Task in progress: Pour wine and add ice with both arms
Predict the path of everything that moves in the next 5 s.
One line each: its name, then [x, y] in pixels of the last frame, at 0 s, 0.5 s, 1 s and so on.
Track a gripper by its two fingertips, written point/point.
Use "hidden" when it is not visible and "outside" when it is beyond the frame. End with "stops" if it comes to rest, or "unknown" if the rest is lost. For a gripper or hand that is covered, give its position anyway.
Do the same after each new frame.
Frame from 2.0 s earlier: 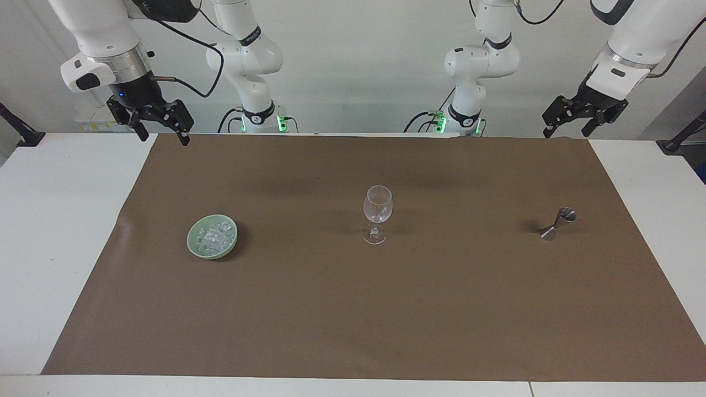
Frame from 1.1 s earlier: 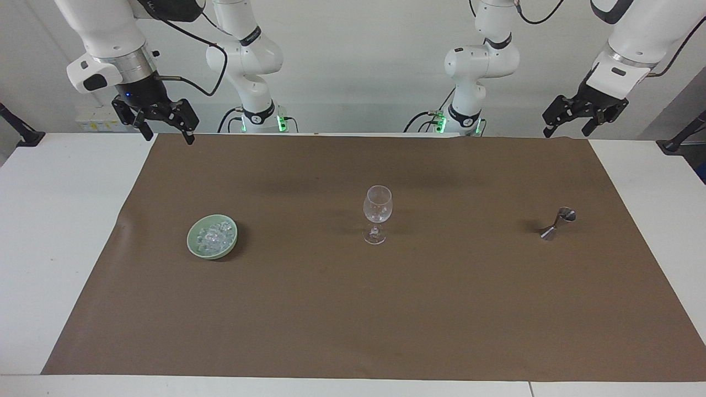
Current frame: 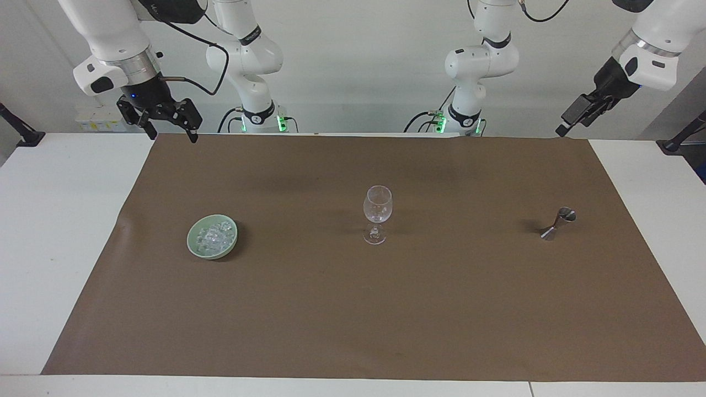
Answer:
robot's left gripper: [587, 133]/[600, 121] [600, 145]/[597, 128] [604, 151]/[590, 132] [610, 151]/[588, 132] [613, 154]/[587, 135] [618, 163]/[588, 144] [617, 167]/[585, 148] [615, 173]/[584, 153] [614, 176]/[583, 157] [606, 185]/[575, 166] [596, 195]/[566, 176]

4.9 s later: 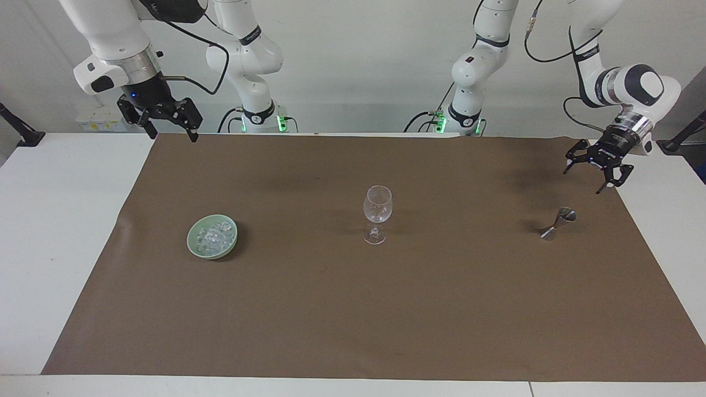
robot's left gripper: [597, 193]/[567, 175] [587, 208]/[558, 190] [586, 214]/[556, 197] [583, 221]/[553, 204] [581, 225]/[552, 208] [578, 229]/[549, 212] [574, 232]/[545, 216] [574, 233]/[545, 218] [572, 234]/[543, 218] stops

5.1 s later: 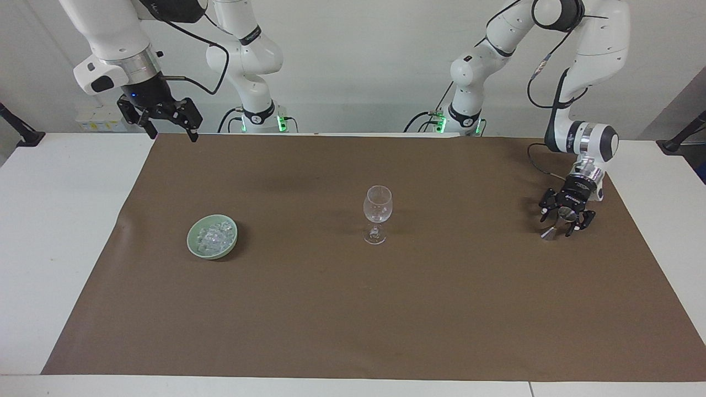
steel jigger: [558, 223] [558, 223] [558, 223] [558, 223] [558, 223] [559, 223] [560, 223] [561, 221] [553, 224] [512, 218] [467, 204]
robot's left gripper: [568, 235]/[545, 222] [566, 234]/[546, 223] [564, 234]/[548, 225] [564, 233]/[549, 225] [562, 232]/[552, 227] [561, 231]/[554, 228] [562, 231]/[555, 228] [564, 231]/[557, 227] [554, 235]/[546, 231] [515, 232]/[506, 228] [471, 215]/[463, 212]

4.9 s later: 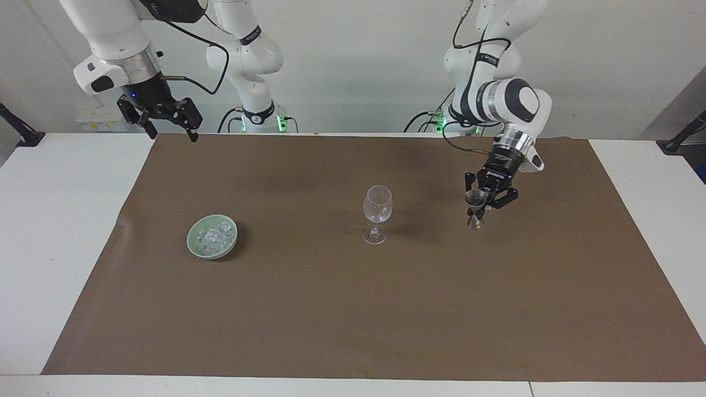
steel jigger: [475, 207] [442, 195] [430, 191] [412, 195] [409, 196] stops
robot's left gripper: [480, 219]/[473, 216] [447, 205]/[440, 203] [425, 199]/[419, 196] [418, 205]/[412, 203] [414, 205]/[409, 203] [412, 206]/[407, 204] stops

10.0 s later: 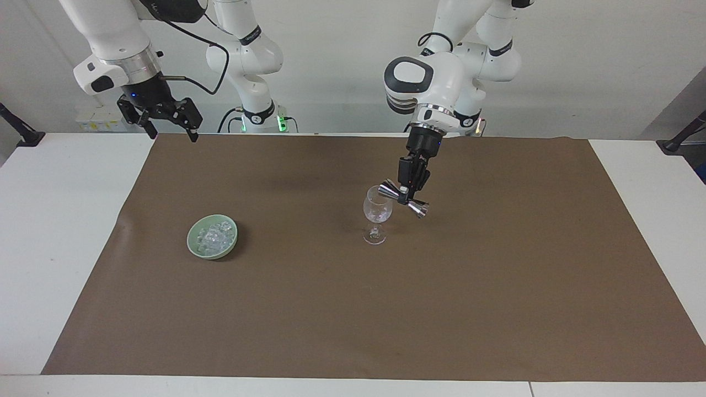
steel jigger: [402, 197] [399, 196] [421, 200] [489, 212] [528, 215] [551, 210] [568, 203] [562, 209] [562, 212] [564, 214] [568, 217]
robot's left gripper: [403, 204]/[406, 205] [398, 202]/[402, 203] [411, 205]/[414, 206] [493, 219]/[490, 219] [537, 222]/[529, 221] [565, 217]/[556, 217] [573, 211]/[565, 211] [566, 216]/[559, 215] [564, 219]/[557, 218] [564, 221]/[557, 220] [570, 226]/[563, 225]

